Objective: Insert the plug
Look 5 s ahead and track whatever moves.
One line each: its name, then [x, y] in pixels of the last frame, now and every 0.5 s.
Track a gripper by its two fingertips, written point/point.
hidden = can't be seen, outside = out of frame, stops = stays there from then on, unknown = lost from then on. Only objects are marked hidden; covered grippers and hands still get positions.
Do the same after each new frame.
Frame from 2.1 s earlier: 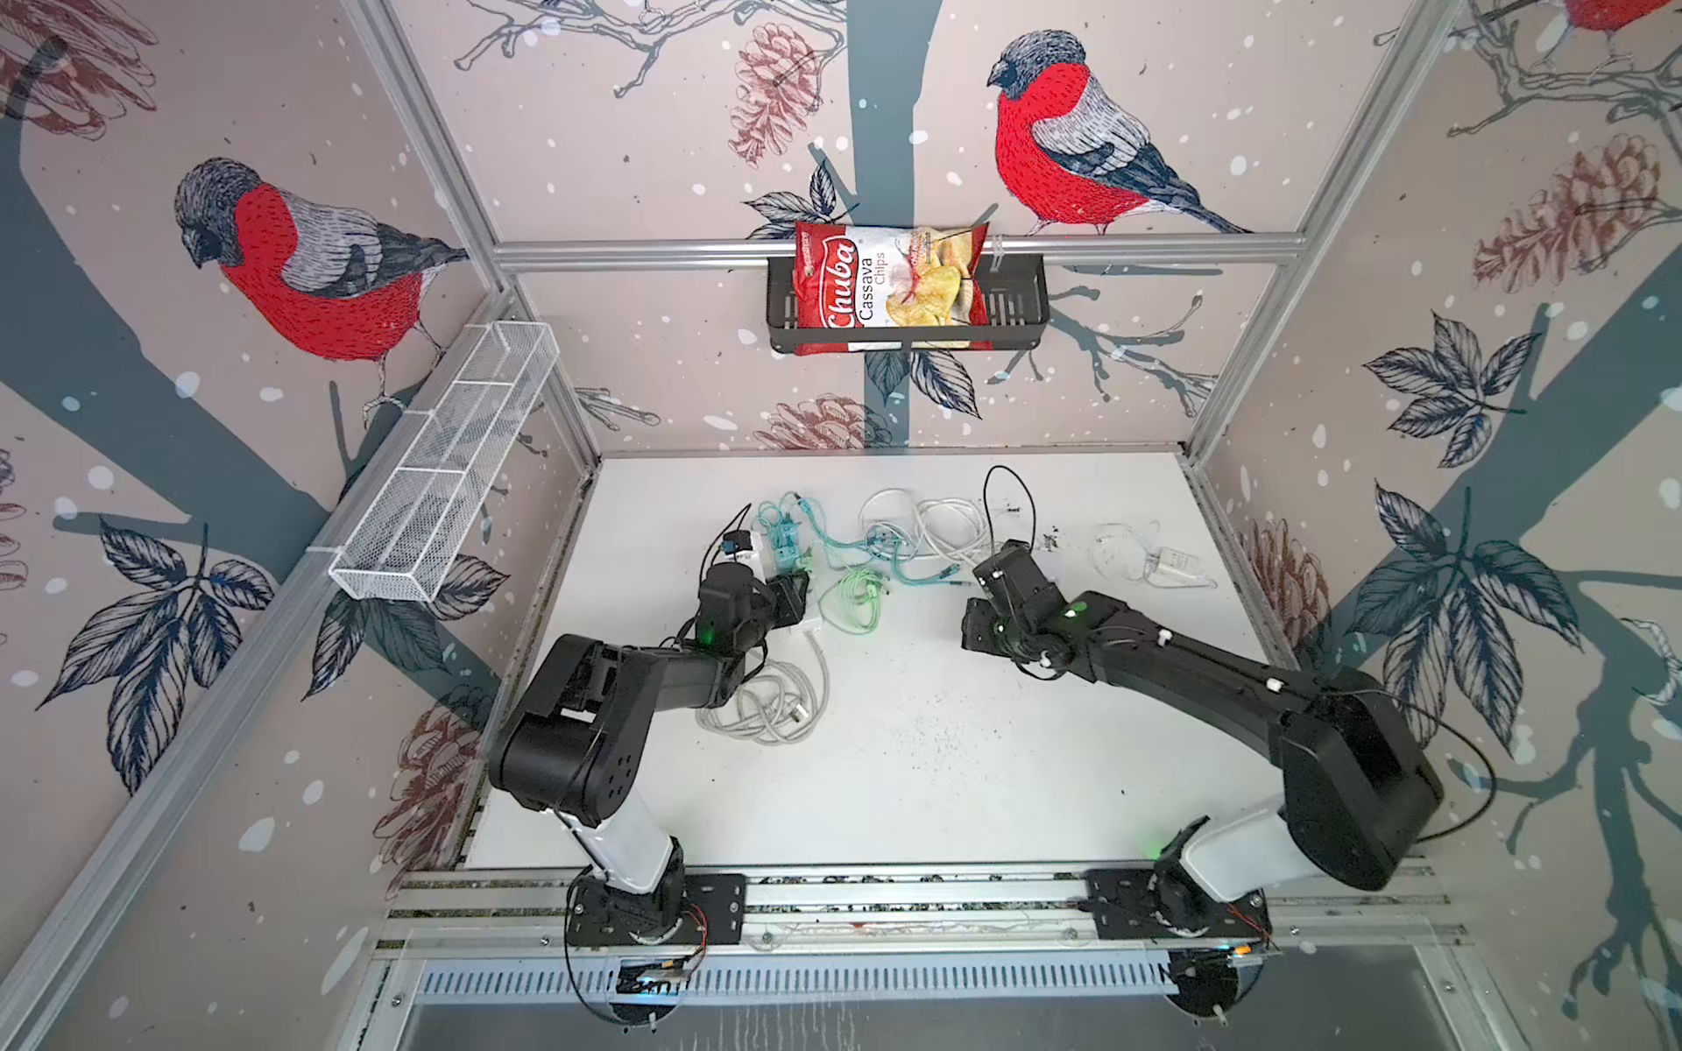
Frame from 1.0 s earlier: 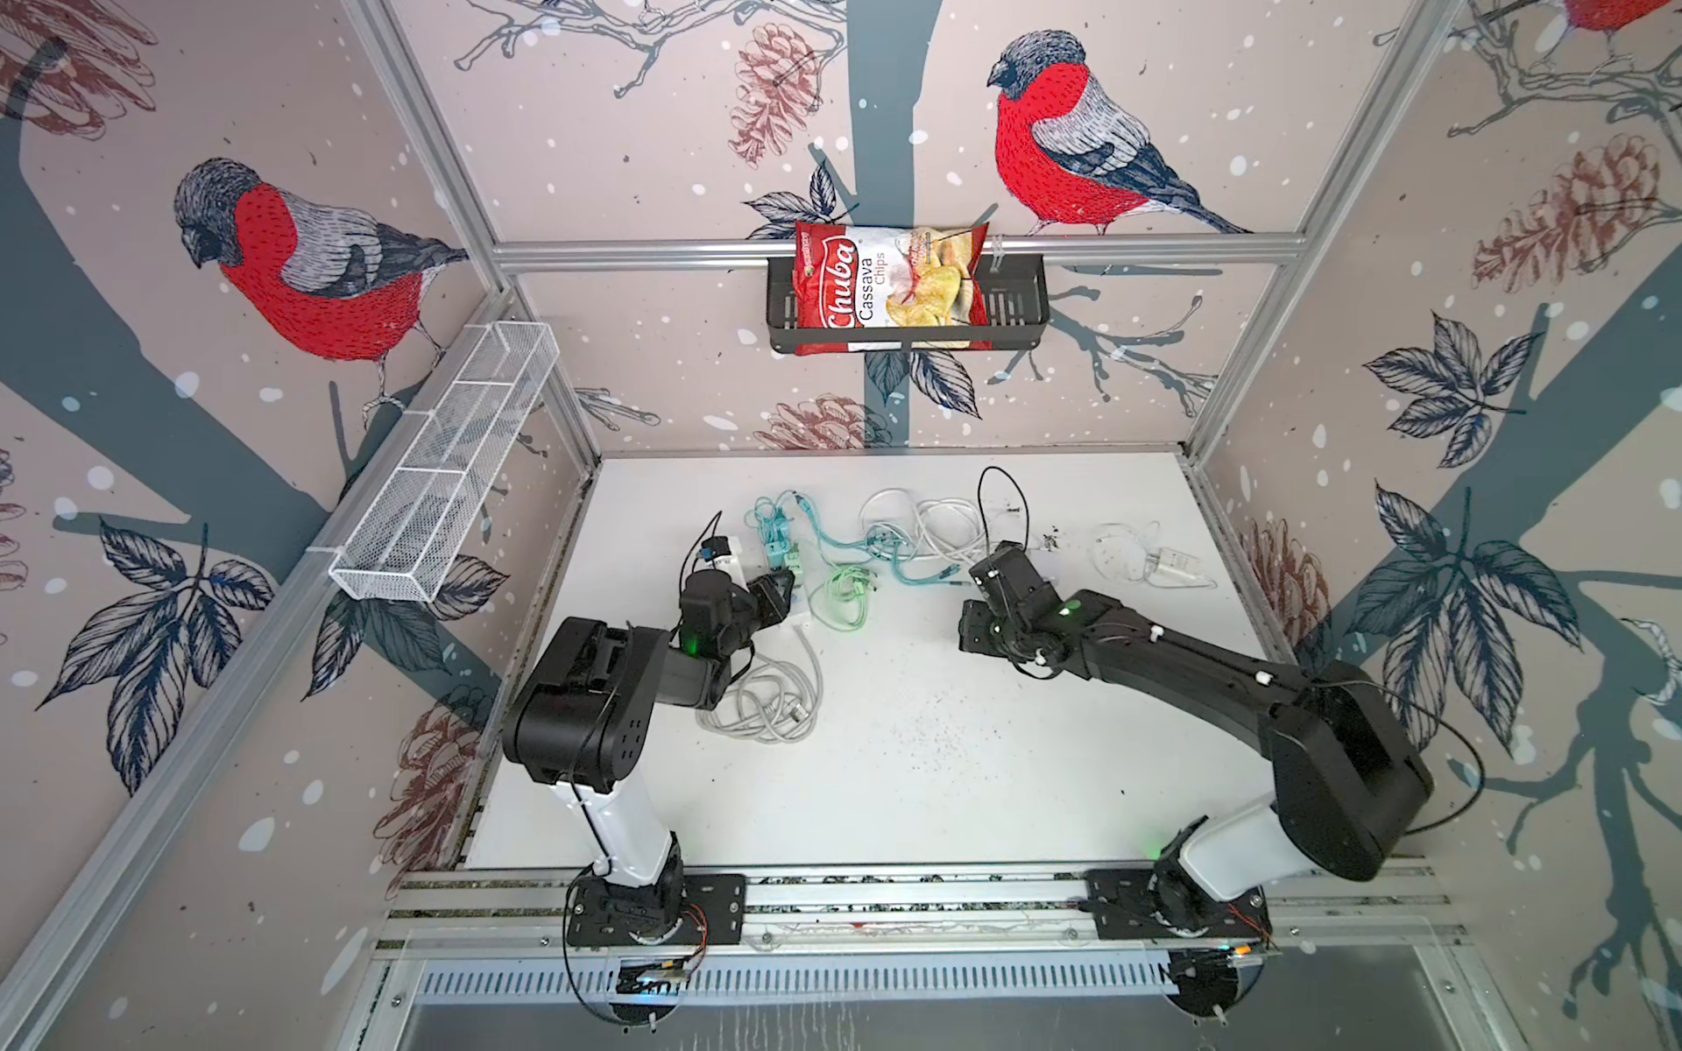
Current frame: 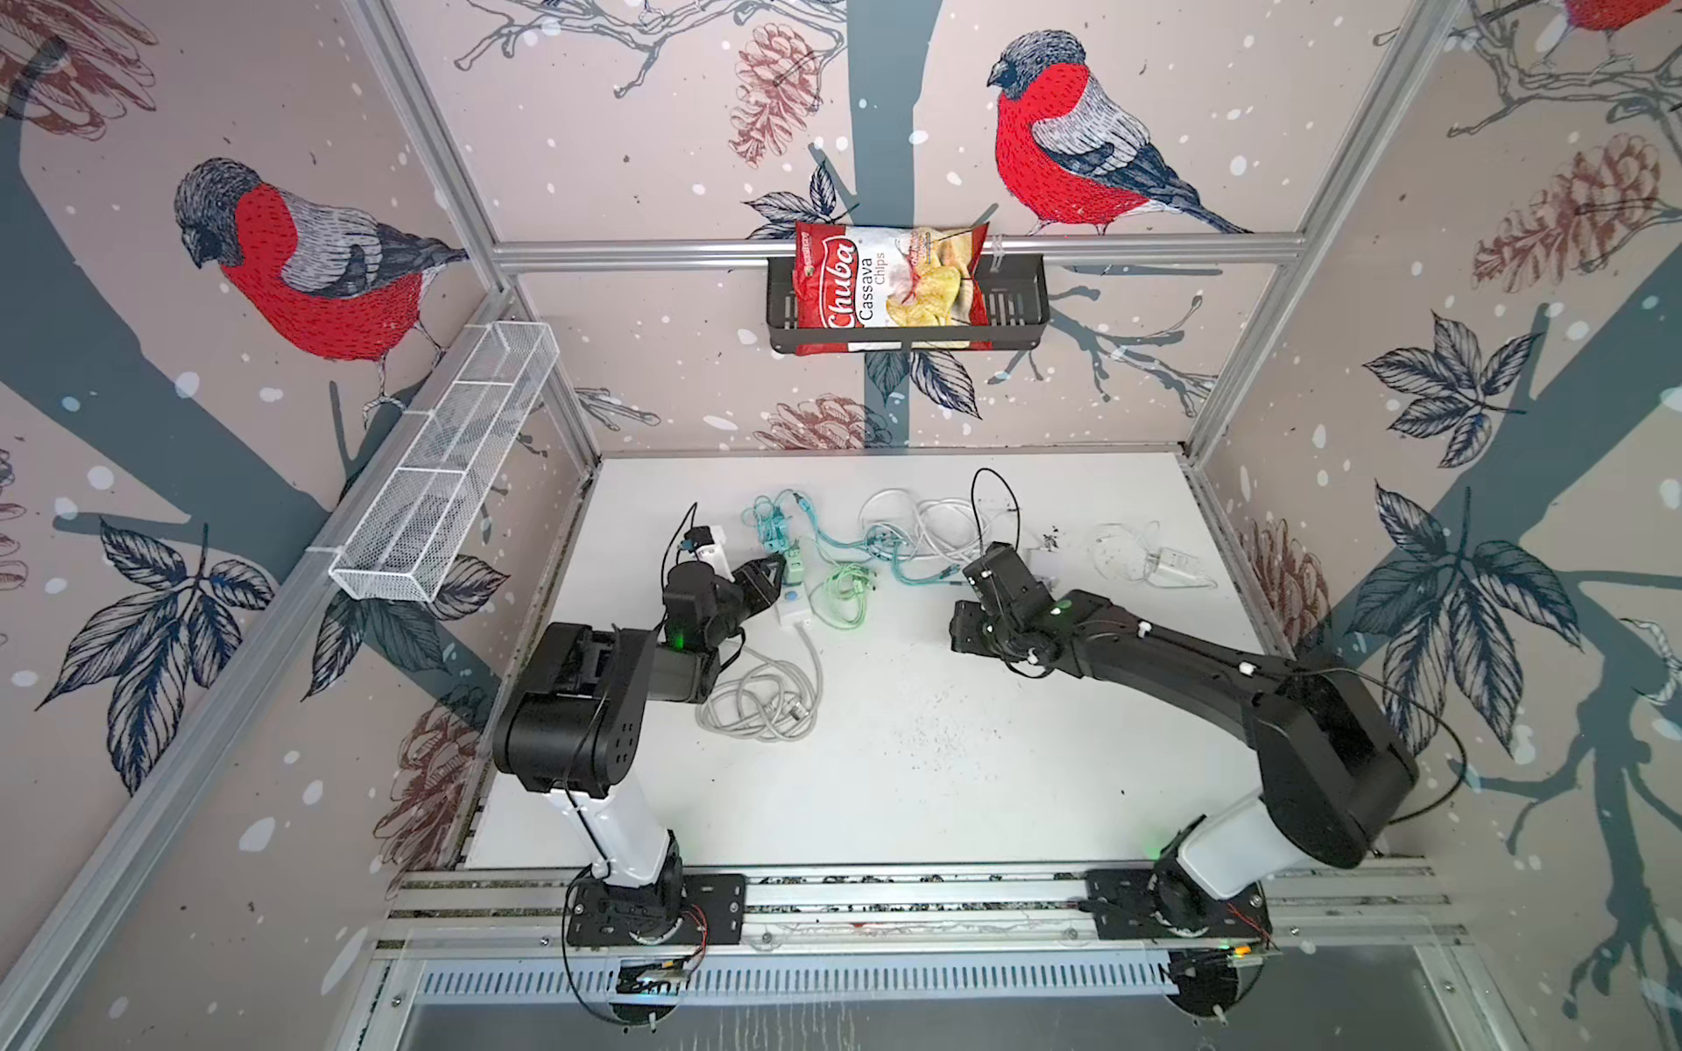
purple power strip: hidden hidden hidden hidden hidden [1046, 615] [988, 675] [949, 699] stops
robot's left gripper: [769, 567]/[783, 560] [776, 567]/[790, 559] [777, 569]/[791, 562] [763, 570]/[776, 564] [760, 574]/[773, 568] [796, 596]/[812, 593] [870, 616]/[887, 616] [903, 627]/[920, 629] [897, 640]/[914, 644] [874, 636]/[894, 640] [887, 641]/[907, 648]
robot's right gripper: [951, 627]/[986, 632] [948, 629]/[983, 633] [949, 629]/[984, 633] [950, 629]/[985, 634] [1006, 604]/[1044, 616] [1023, 584]/[1062, 596] [977, 634]/[1014, 643] [1019, 582]/[1060, 598] [1029, 553]/[1067, 563] [1023, 573]/[1060, 580] [1004, 604]/[1033, 612]

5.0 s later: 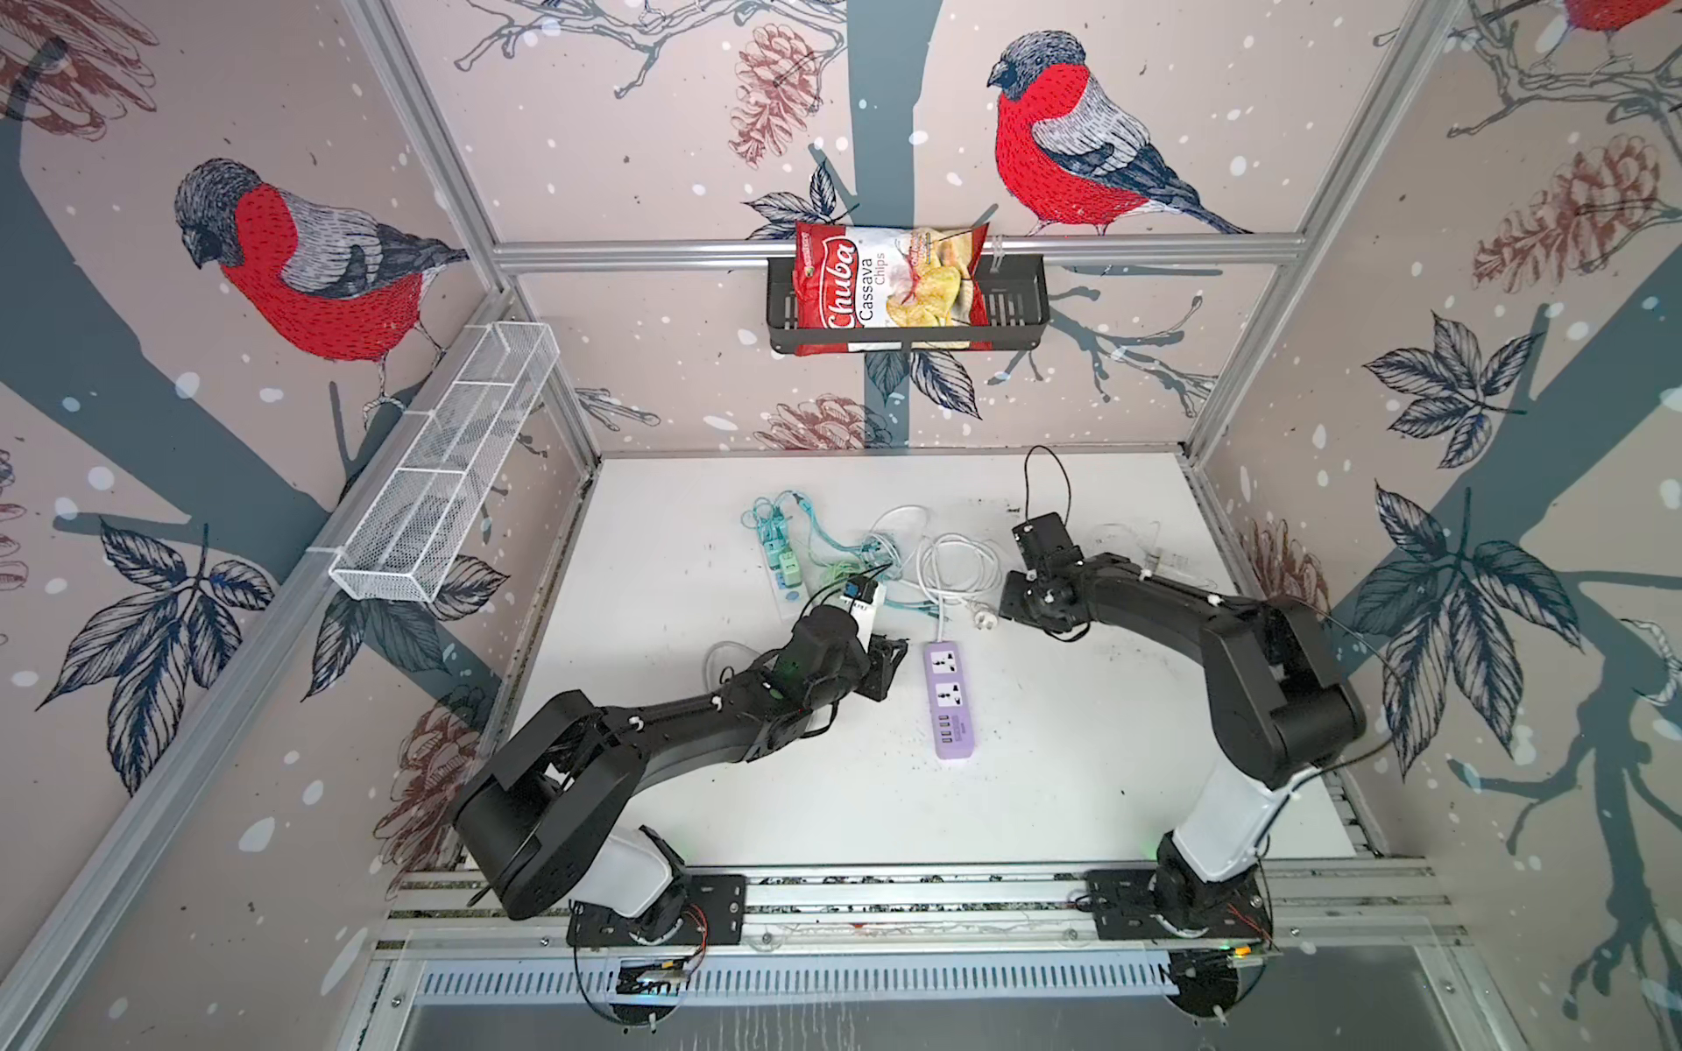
robot's left gripper: [887, 641]/[907, 648] [883, 673]/[902, 683] [833, 691]/[859, 698] [856, 687]/[886, 702] [879, 664]/[910, 688] [884, 652]/[906, 688] [873, 662]/[886, 701] [879, 648]/[891, 685] [893, 657]/[903, 693] [899, 634]/[911, 674] [907, 631]/[919, 671]
robot's right gripper: [1004, 604]/[1033, 612] [947, 645]/[977, 657] [911, 671]/[941, 683] [904, 668]/[945, 685] [957, 645]/[998, 663] [995, 632]/[1037, 645] [991, 639]/[1031, 648] [994, 640]/[1033, 649] [997, 642]/[1037, 651] stops

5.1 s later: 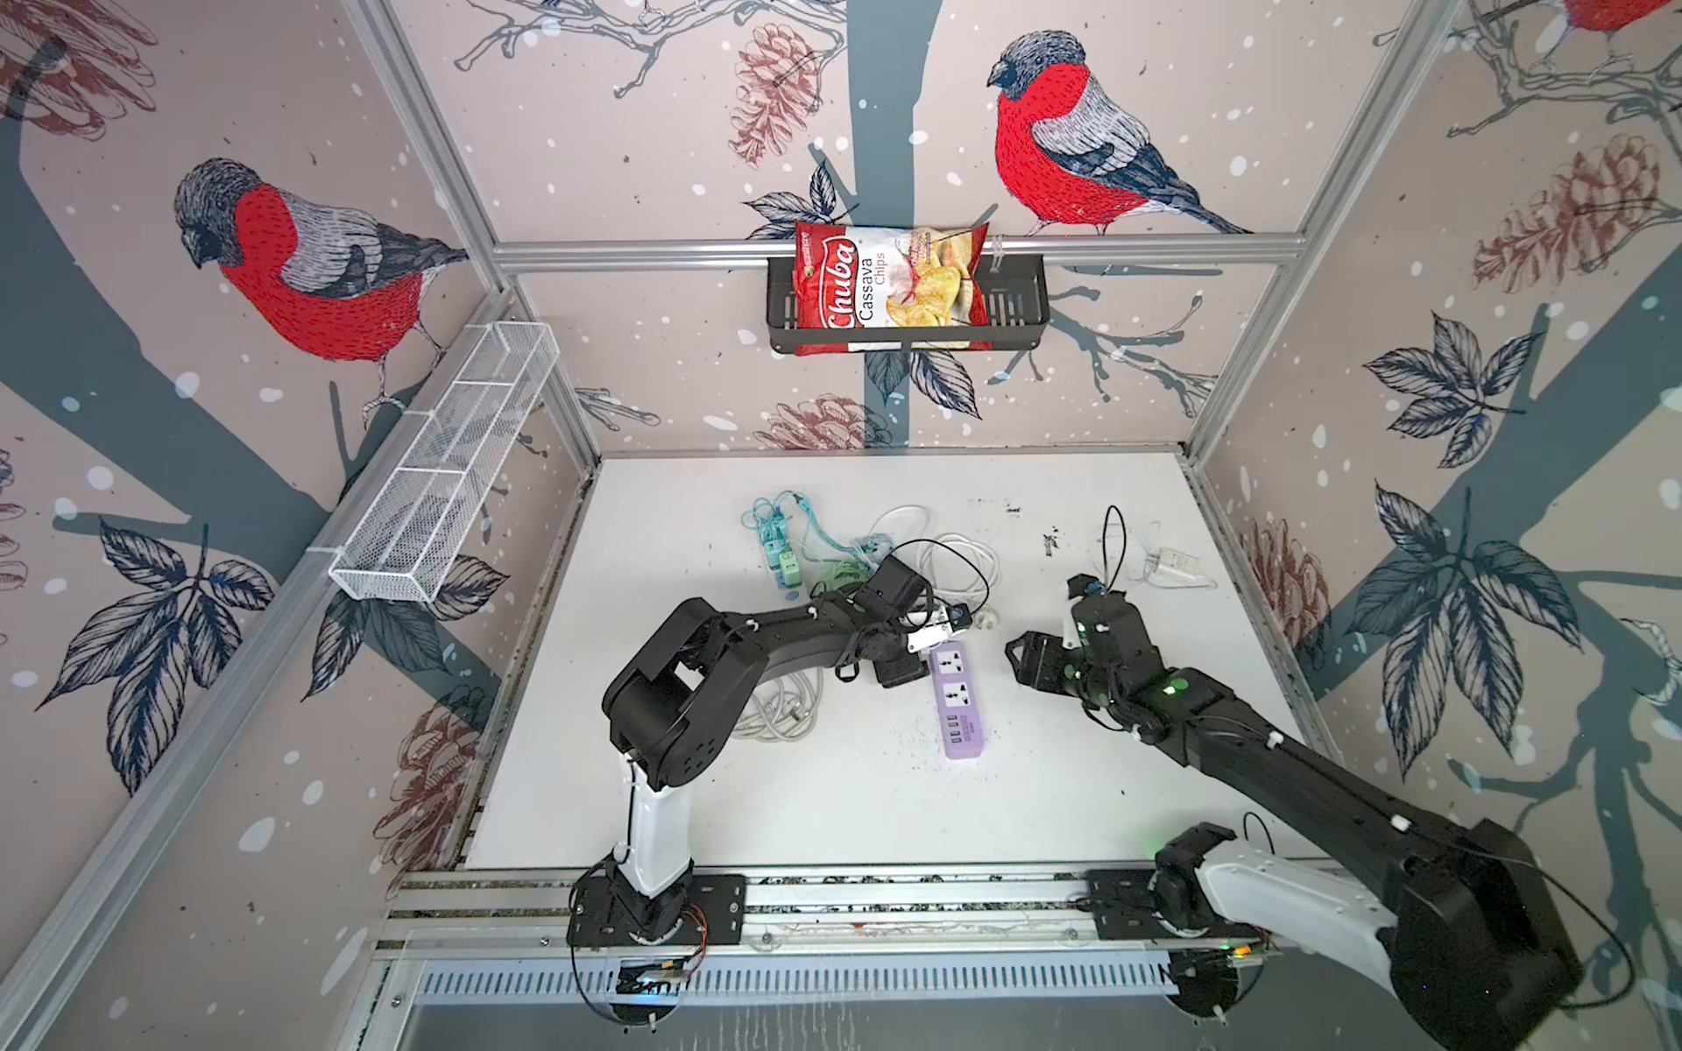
robot's left gripper: [907, 631]/[918, 670] [884, 643]/[898, 682] [855, 642]/[872, 683] [872, 646]/[888, 685] [886, 674]/[903, 712] [884, 707]/[908, 747] [898, 736]/[926, 781] [921, 753]/[947, 805] [897, 732]/[924, 784] [918, 722]/[940, 776] [926, 729]/[945, 778]

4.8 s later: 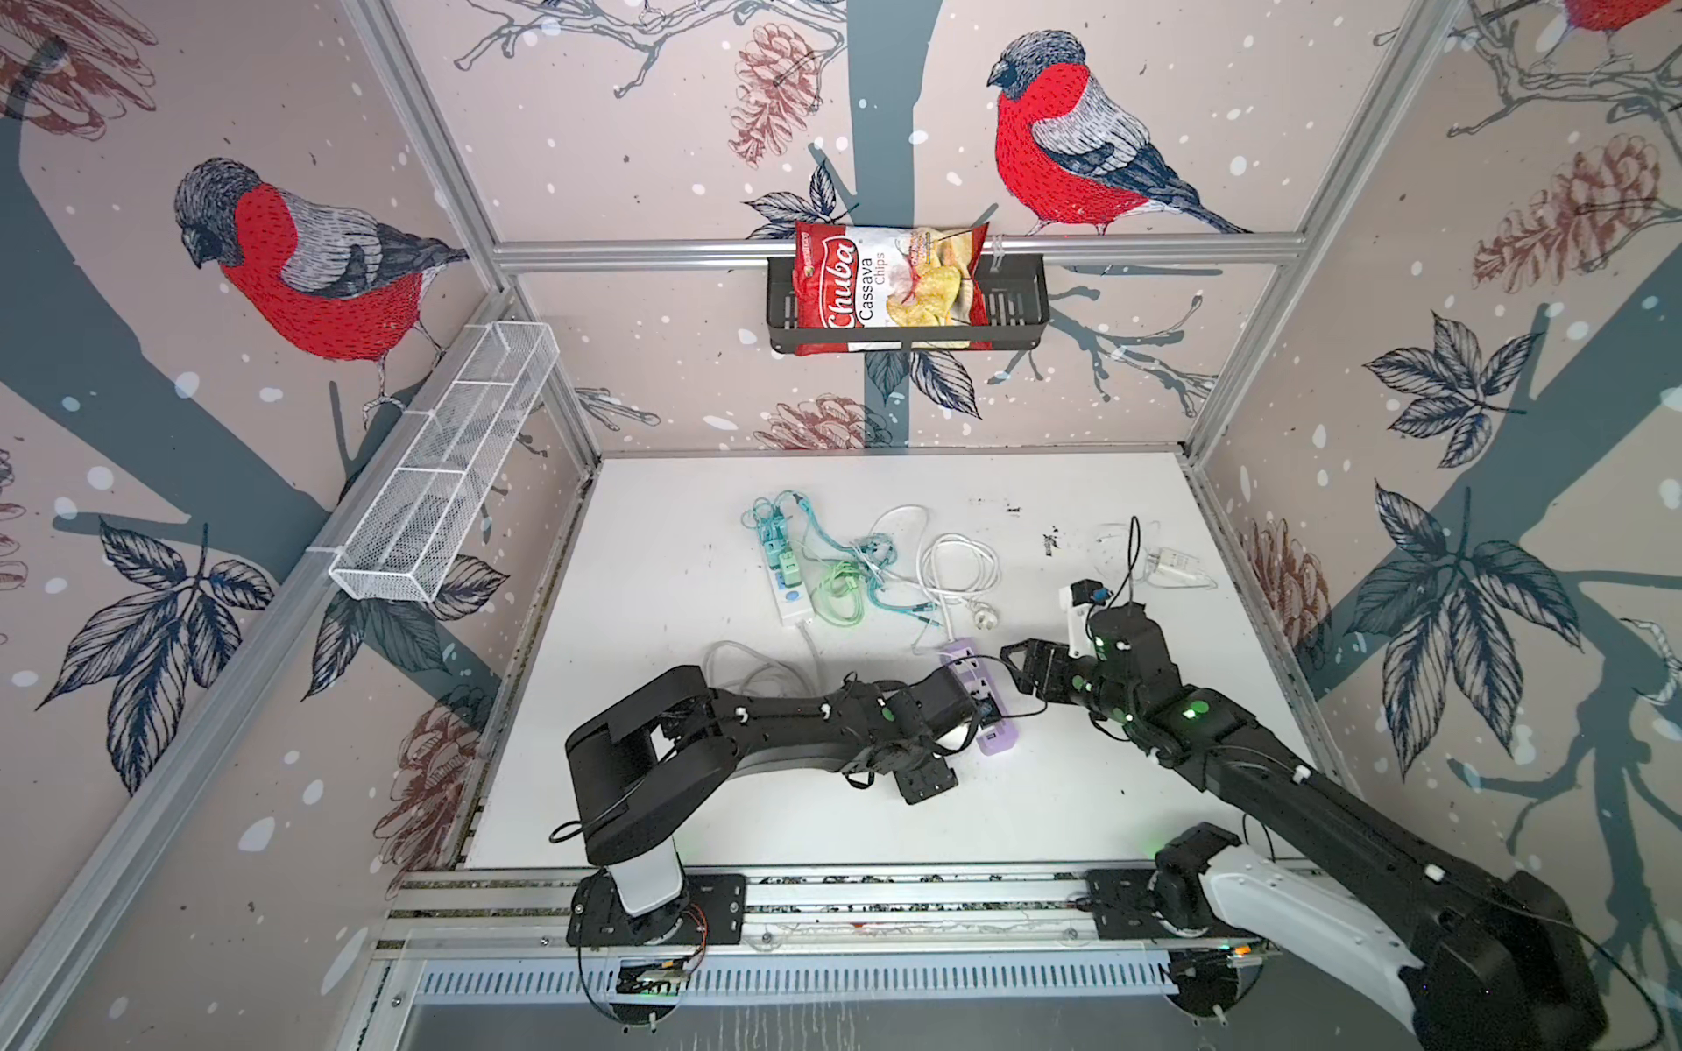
robot's left gripper: [920, 730]/[940, 779] [931, 735]/[945, 770] [928, 714]/[944, 747] [943, 680]/[961, 713] [949, 672]/[966, 705] [950, 671]/[968, 705] [949, 657]/[976, 710] [865, 635]/[918, 688] [832, 640]/[891, 682] [853, 616]/[912, 650] [837, 620]/[901, 638]
robot's right gripper: [1002, 652]/[1043, 659] [1010, 646]/[1051, 654] [1037, 647]/[1076, 661] [992, 673]/[1015, 677] [962, 682]/[983, 683] [955, 682]/[971, 682] [959, 674]/[972, 673] [979, 630]/[993, 631] [969, 628]/[987, 628] [990, 635]/[1008, 639] [981, 638]/[998, 649]

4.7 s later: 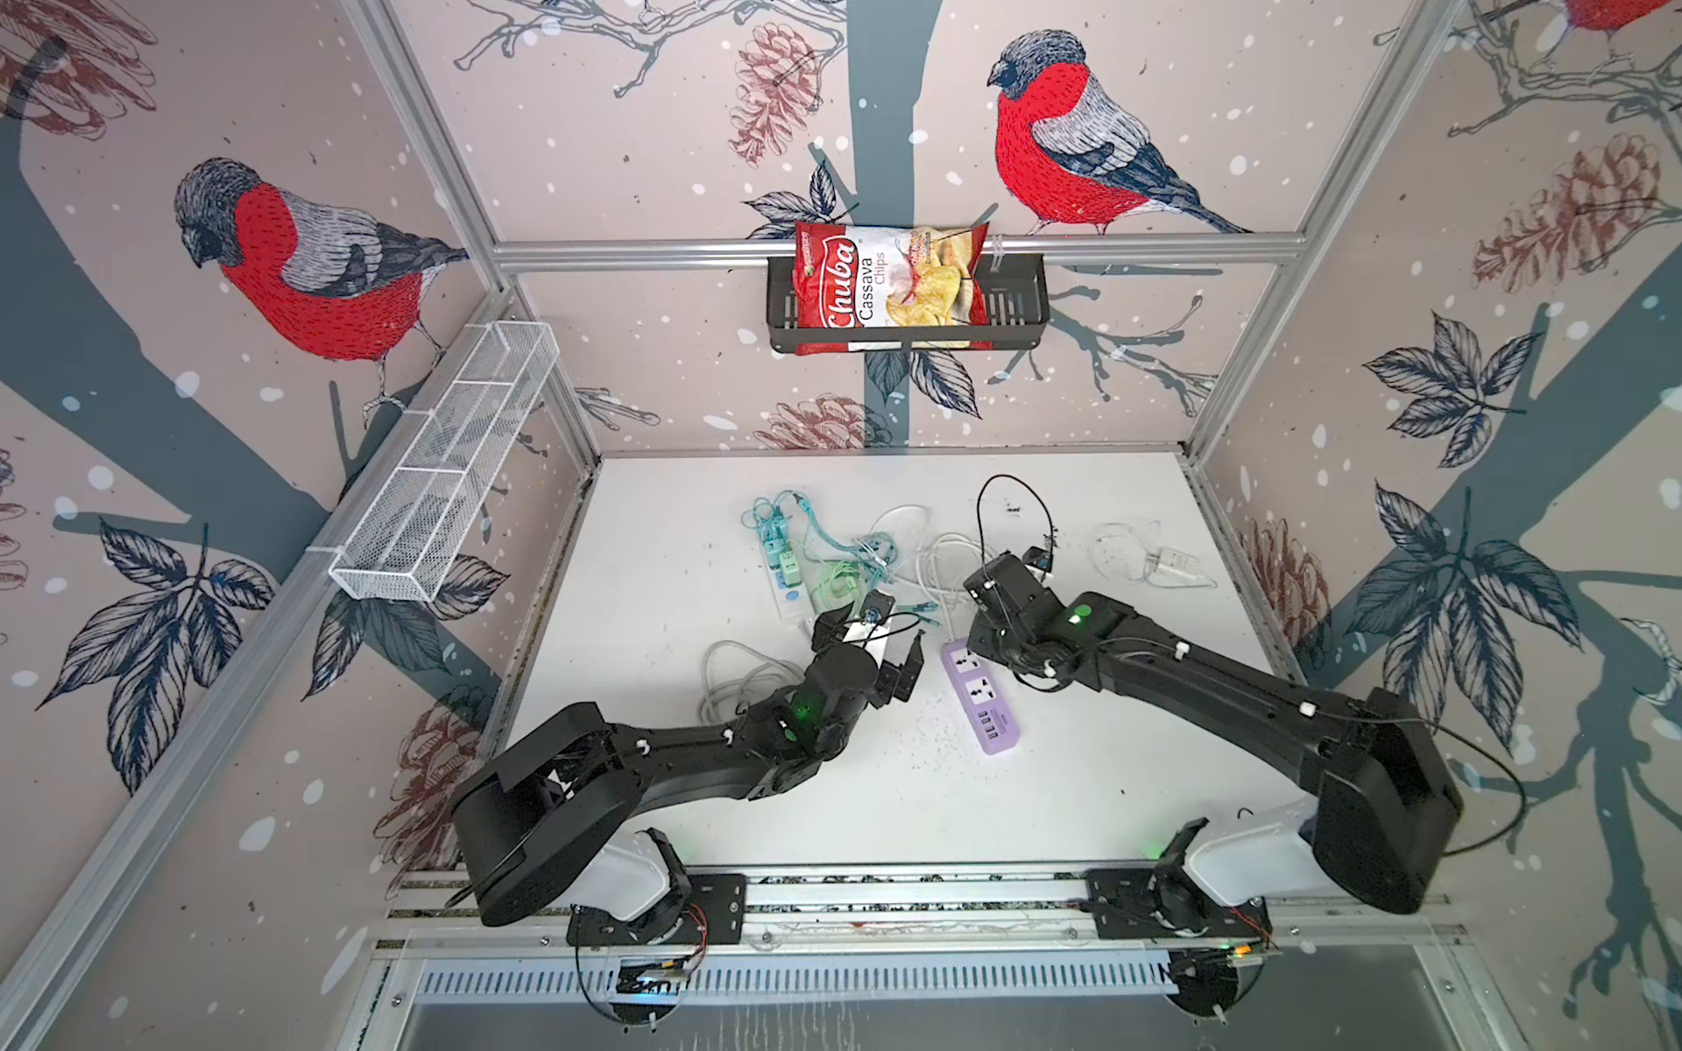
robot's left gripper: [854, 607]/[915, 635] [823, 625]/[887, 640] [805, 624]/[869, 633] [795, 620]/[860, 627] stops

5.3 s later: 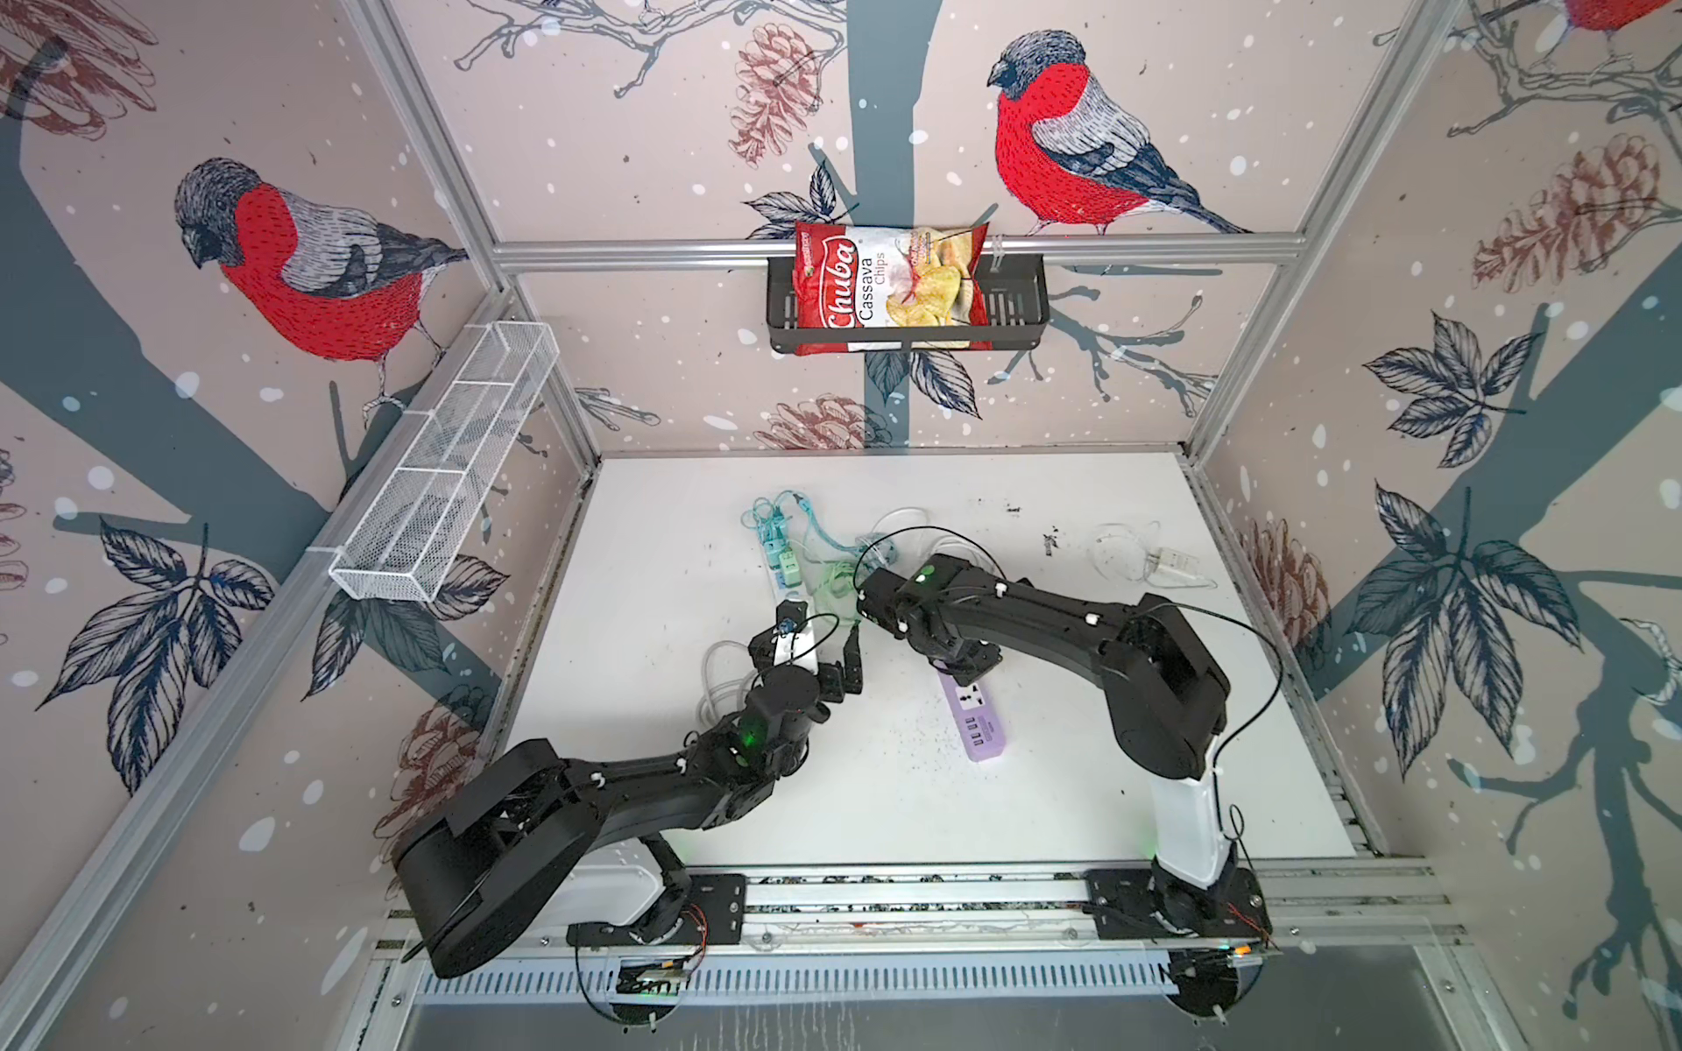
purple power strip: [970, 702] [962, 704] [967, 712] [980, 725] [991, 736] [990, 737] [988, 738] [986, 738] [1028, 728] [1045, 720] [1046, 722]
robot's left gripper: [789, 620]/[853, 627] [788, 620]/[852, 626] [788, 621]/[852, 628] [791, 626]/[855, 636] [792, 622]/[856, 631] [797, 622]/[860, 630] [830, 648]/[876, 661] [934, 747]/[961, 773] [1026, 771]/[1050, 799] [1011, 753]/[1034, 781] [954, 732]/[982, 760]
robot's right gripper: [975, 641]/[986, 657] [968, 642]/[979, 658] [970, 650]/[981, 666] [984, 663]/[997, 679] [1008, 677]/[1021, 693] [1010, 685]/[1024, 700] [1012, 669]/[1025, 685] [1044, 644]/[1055, 662] [1096, 630]/[1108, 649] [1074, 641]/[1089, 657] [1034, 652]/[1050, 667]

